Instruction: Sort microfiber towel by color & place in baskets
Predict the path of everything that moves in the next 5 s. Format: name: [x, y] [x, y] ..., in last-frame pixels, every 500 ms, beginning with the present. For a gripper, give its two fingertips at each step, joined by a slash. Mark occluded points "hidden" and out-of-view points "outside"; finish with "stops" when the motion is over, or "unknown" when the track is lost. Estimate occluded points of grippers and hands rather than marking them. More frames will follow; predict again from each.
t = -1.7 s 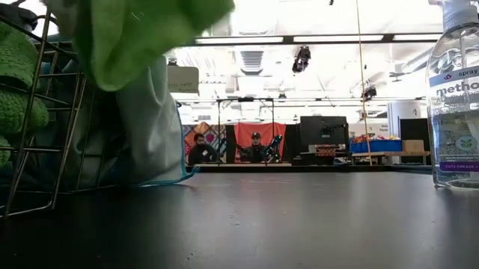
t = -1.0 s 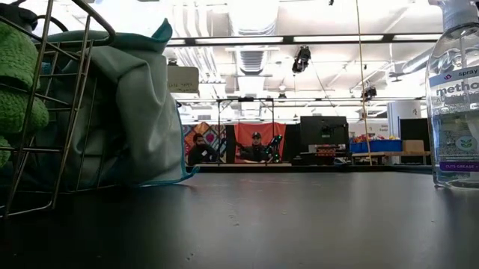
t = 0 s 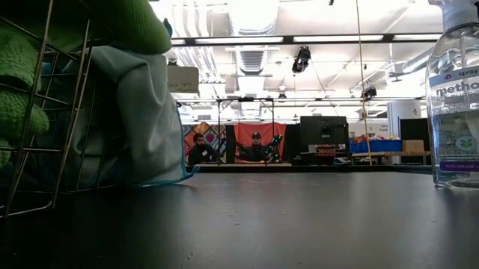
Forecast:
green microfiber towel: [88, 21] [85, 19] [77, 16] [60, 12] stops
black robot gripper: outside outside outside [236, 24]/[243, 22] [332, 47]/[338, 46] outside outside outside outside outside outside

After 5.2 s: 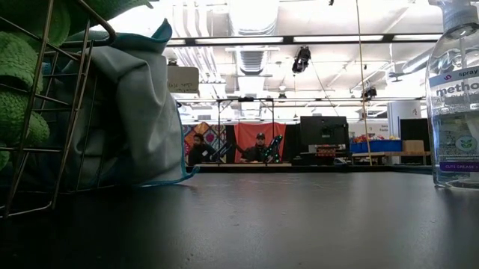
green microfiber towel: [60, 12] [60, 12] [60, 12] [60, 12] [49, 12] [38, 12] [27, 11] [16, 9] hidden hidden hidden
green microfiber towel: hidden hidden [466, 56] [260, 73] [215, 57] [170, 41] [103, 23] [31, 4] [34, 16] [36, 27] [35, 26]

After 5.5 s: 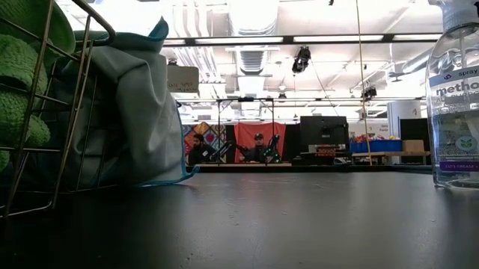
black robot gripper: outside outside outside outside outside outside outside outside [366, 16]/[370, 16] [382, 7]/[385, 7] [398, 18]/[403, 17]

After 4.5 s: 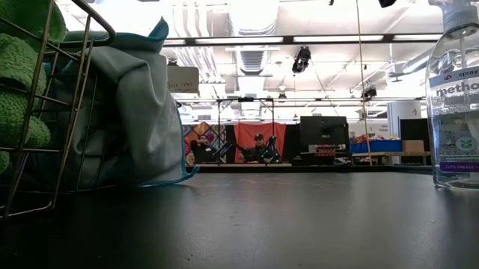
clear spray bottle: [457, 103] [457, 103] [457, 103] [457, 103] [459, 103] [469, 103] stops
black robot gripper: [382, 7]/[385, 7] [398, 18]/[403, 17] [394, 38]/[396, 35] [390, 59]/[390, 52] [388, 83]/[387, 75] [391, 87]/[394, 78] [400, 60]/[408, 50] [409, 46]/[421, 34] [415, 40]/[429, 29] [418, 37]/[432, 27] [418, 37]/[432, 26]

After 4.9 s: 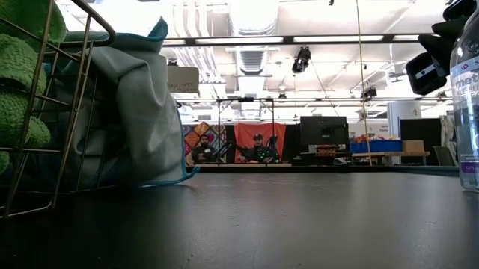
black robot gripper: [418, 37]/[432, 27] [419, 34]/[433, 23] [382, 58]/[388, 49] [365, 78]/[367, 71] [367, 91]/[367, 84] [382, 94]/[385, 92] [386, 96]/[389, 93] stops

